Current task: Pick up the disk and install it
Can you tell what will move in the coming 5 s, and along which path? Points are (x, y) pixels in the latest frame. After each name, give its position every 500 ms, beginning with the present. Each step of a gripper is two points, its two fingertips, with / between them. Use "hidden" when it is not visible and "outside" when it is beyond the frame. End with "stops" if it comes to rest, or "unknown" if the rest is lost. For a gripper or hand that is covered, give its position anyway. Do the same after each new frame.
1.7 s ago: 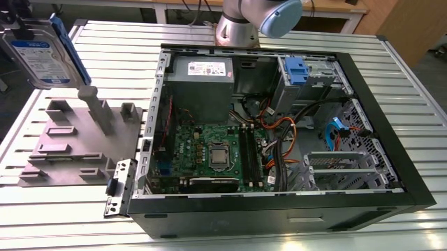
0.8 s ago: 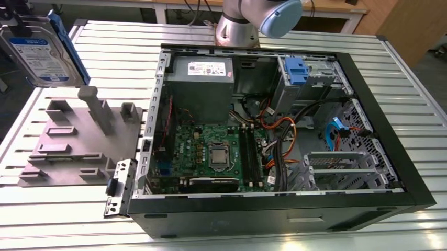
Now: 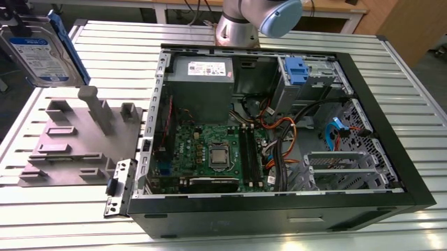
hard disk in blue caddy: (46, 54) (44, 50) (42, 47) (40, 43) (37, 39) (35, 34) (32, 29) (30, 25) (27, 21) (25, 17) (23, 14)
gripper: (37, 30)/(31, 40) (36, 29)/(30, 38) (33, 24)/(27, 34) (30, 19)/(23, 28) (26, 13)/(19, 22) (22, 7)/(15, 16) (19, 1)/(11, 10) outside/(8, 5) outside outside outside

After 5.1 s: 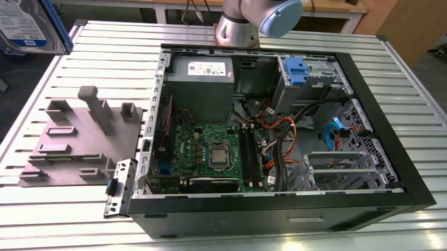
hard disk in blue caddy: (22, 13) (22, 12) (22, 11) (22, 10) (24, 9) (28, 10) (32, 10) (36, 10) (40, 10) (44, 10) (49, 10)

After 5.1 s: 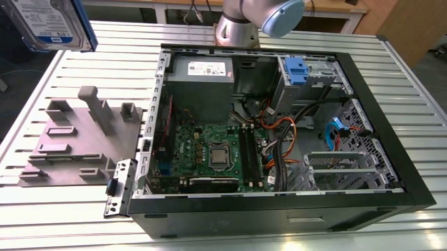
hard disk in blue caddy: (50, 10) (54, 10) (58, 11) (61, 11) (65, 11) (69, 11) (74, 11) (78, 12) (82, 12) (87, 12) (92, 12)

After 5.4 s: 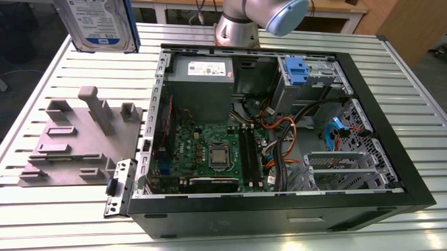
hard disk in blue caddy: (97, 12) (103, 12) (109, 13) (115, 13) (122, 13) (127, 13) (133, 13) (139, 13) (145, 13) (151, 13) (157, 13)

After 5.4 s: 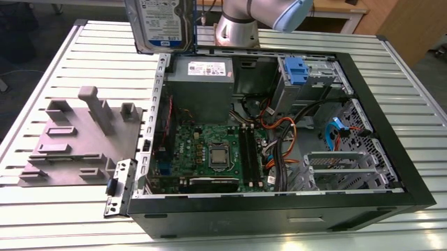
hard disk in blue caddy: (161, 13) (168, 13) (175, 14) (182, 14) (191, 14) (200, 14) (209, 14) (219, 15) (229, 15) (235, 15) (240, 15)

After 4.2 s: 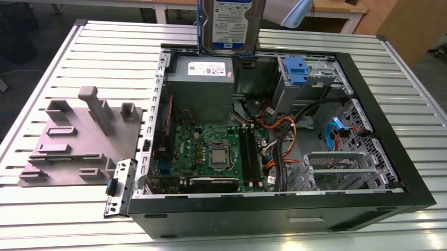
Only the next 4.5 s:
hard disk in blue caddy: (231, 15) (238, 15) (240, 15) (240, 16) (240, 17) (241, 19) (241, 21) (242, 24) stops
gripper: outside outside outside outside outside outside outside outside/(249, 0) outside/(249, 2) outside/(250, 4)

